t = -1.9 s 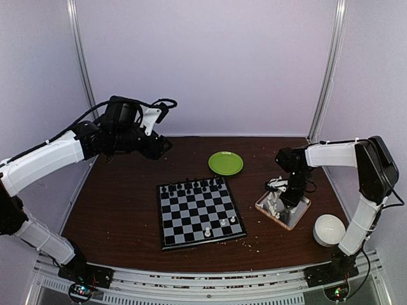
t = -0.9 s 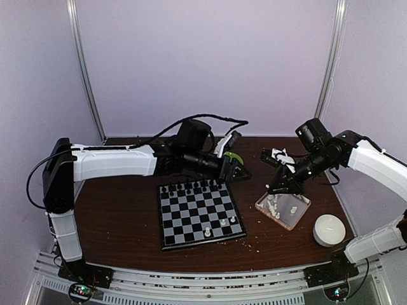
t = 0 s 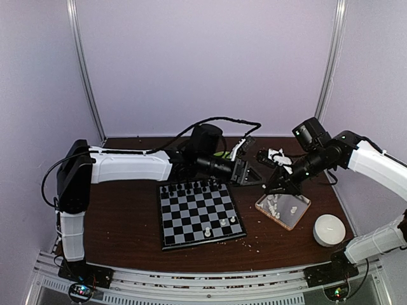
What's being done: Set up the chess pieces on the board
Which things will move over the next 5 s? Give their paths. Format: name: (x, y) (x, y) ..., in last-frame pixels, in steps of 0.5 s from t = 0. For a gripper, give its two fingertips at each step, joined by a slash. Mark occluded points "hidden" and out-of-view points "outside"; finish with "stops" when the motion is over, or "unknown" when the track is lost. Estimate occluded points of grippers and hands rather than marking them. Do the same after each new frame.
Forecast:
white pawn: (265, 187) (266, 187) (266, 188) (266, 188) (263, 187) (245, 189) (222, 205) (211, 216) (213, 222) (216, 224) (216, 224)
robot's left gripper: (261, 183)/(265, 182) (263, 186)/(266, 185) (264, 188)/(267, 187) (266, 187)/(266, 187) (264, 185)/(265, 185) (240, 184)/(240, 184) (209, 201)/(210, 202) (211, 216)/(211, 217) (213, 223)/(214, 224) (215, 222)/(216, 225) (213, 220)/(216, 226)
robot's right gripper: (265, 192)/(266, 189) (265, 190)/(265, 187) (266, 191)/(266, 188) (266, 191)/(266, 188) (265, 191)/(266, 185) (285, 186)/(288, 179) (284, 190)/(288, 183) stops

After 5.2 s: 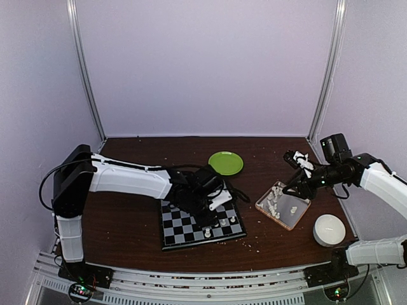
white bishop: (270, 197) (270, 197) (270, 197) (270, 197) (270, 197) (270, 196) (270, 195) (264, 190) (230, 212) (219, 226) (218, 230)
robot's left gripper: (212, 217)/(216, 224) (231, 177)/(238, 185) (206, 147)/(222, 162) (169, 149)/(183, 159) (171, 147)/(185, 157) (171, 147)/(185, 157) (171, 147)/(185, 157) (170, 147)/(184, 157) (147, 128)/(162, 134) (137, 123)/(153, 127) (137, 122)/(153, 127)
robot's right gripper: (283, 191)/(287, 184) (286, 191)/(290, 184) (283, 201)/(286, 195) (272, 195)/(274, 190) (270, 195)/(272, 192) (270, 195)/(271, 193) (271, 193)/(271, 192) (267, 185)/(267, 184) (229, 213)/(229, 212) (218, 226)/(218, 225) (219, 229)/(218, 228)

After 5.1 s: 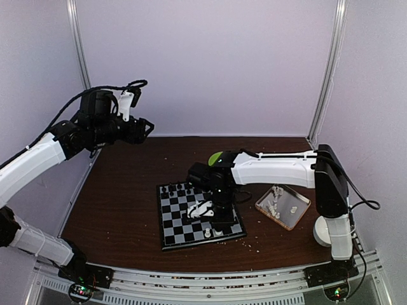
white knight: (293, 210) (293, 210) (293, 210) (293, 210) (293, 210) (293, 210) (293, 210) (292, 210) (283, 209) (266, 200) (236, 208)
robot's left gripper: (137, 122)/(153, 127) (138, 123)/(153, 127) (138, 123)/(154, 127) (142, 125)/(156, 130) (146, 129)/(160, 134) stops
robot's right gripper: (219, 229)/(218, 228) (218, 230)/(218, 228) (219, 230)/(218, 226) (240, 221)/(239, 214) (280, 198)/(282, 193) (295, 208)/(299, 202) (294, 210)/(296, 206) (293, 209)/(294, 208) (287, 209)/(287, 208) (266, 194)/(267, 193) (234, 207)/(234, 206)

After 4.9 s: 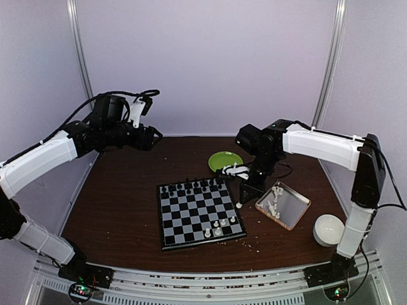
white knight: (240, 204) (227, 220) (226, 220) (226, 226) stops
robot's left gripper: (147, 132)/(161, 137) (147, 131)/(161, 136) (147, 131)/(161, 136) (146, 131)/(161, 136) (146, 131)/(161, 136) (146, 132)/(161, 137) (146, 132)/(161, 137) (147, 132)/(161, 137) (159, 140)/(170, 145) (165, 142)/(176, 149) (166, 143)/(177, 150)
robot's right gripper: (241, 203)/(242, 202) (227, 218)/(227, 217) (227, 220)/(227, 219) (227, 227)/(227, 226) (227, 227)/(227, 227) (227, 228)/(227, 226) (227, 229)/(226, 226) (236, 221)/(235, 216) (278, 193)/(280, 188) (278, 191)/(281, 186) (281, 187)/(284, 184)

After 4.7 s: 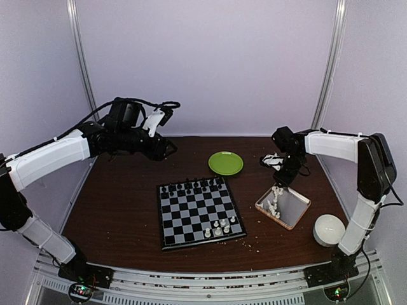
white rook: (280, 192) (281, 192) (283, 195) (276, 203) (257, 218) (243, 226) (237, 224) (236, 225) stops
robot's right gripper: (279, 186)/(283, 181) (281, 190)/(284, 187) (282, 191)/(283, 189) (283, 196)/(284, 195) (253, 222)/(253, 220) (238, 222)/(238, 220) (235, 225)/(235, 223) (235, 227)/(235, 225) (235, 227)/(235, 225) (234, 229)/(234, 226) (242, 217)/(242, 211)

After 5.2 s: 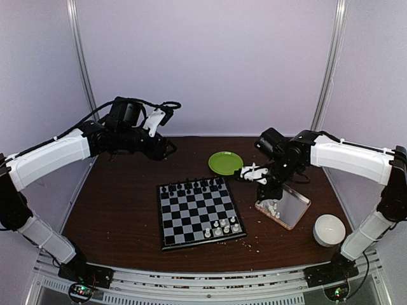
small white chess piece: (277, 215) (277, 215) (277, 215) (279, 216) (281, 216) (284, 214) (286, 211) stops
robot's right gripper: (259, 199)/(260, 193) (276, 207)/(278, 202) (268, 207)/(270, 202) (270, 211)/(273, 206) (275, 217)/(279, 207) (282, 215)/(285, 207) (282, 208)/(285, 203) (280, 206)/(282, 202) (277, 212)/(280, 207) (274, 214)/(278, 208) (284, 200)/(288, 194)

